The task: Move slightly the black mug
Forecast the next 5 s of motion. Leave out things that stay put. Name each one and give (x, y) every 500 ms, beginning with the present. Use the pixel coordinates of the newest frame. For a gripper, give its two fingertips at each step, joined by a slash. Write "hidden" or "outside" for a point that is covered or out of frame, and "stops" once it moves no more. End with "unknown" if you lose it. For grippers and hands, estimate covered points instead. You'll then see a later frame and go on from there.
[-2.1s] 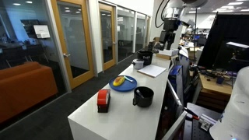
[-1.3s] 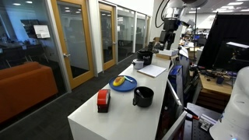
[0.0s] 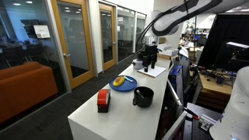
black mug: (144, 97) (144, 97) (144, 97) (144, 97) (144, 97) (144, 97) (145, 97) (147, 97) (147, 86) (150, 73) (153, 66)
gripper: (152, 68)/(146, 72) (150, 77)/(144, 82) (152, 82)/(148, 88) (155, 85)/(151, 92) (149, 83)/(145, 89) (151, 89)/(148, 95) (150, 93)/(149, 95) (149, 92)/(149, 93) (149, 82)/(149, 82) (153, 70)/(153, 70) (158, 64)/(158, 64)

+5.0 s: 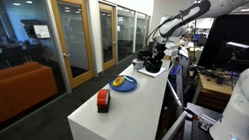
black mug: (153, 66) (147, 64) (147, 66) (153, 66) (153, 67) (151, 69) (150, 70) (149, 74) (151, 79) (153, 81) (154, 82)
gripper: (158, 64)/(158, 64) (150, 63)/(150, 63) (149, 66)/(149, 66) (155, 65)/(155, 65) (152, 66)/(152, 66) (149, 67)/(149, 67) (146, 69)/(146, 69) (145, 72)/(145, 72) (147, 76)/(147, 76) (148, 79)/(149, 79) (149, 78)/(151, 79)

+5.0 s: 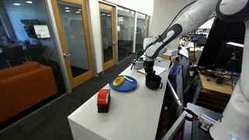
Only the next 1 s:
gripper: (149, 78)/(151, 79) (147, 75)/(152, 78) (147, 62)/(151, 66)

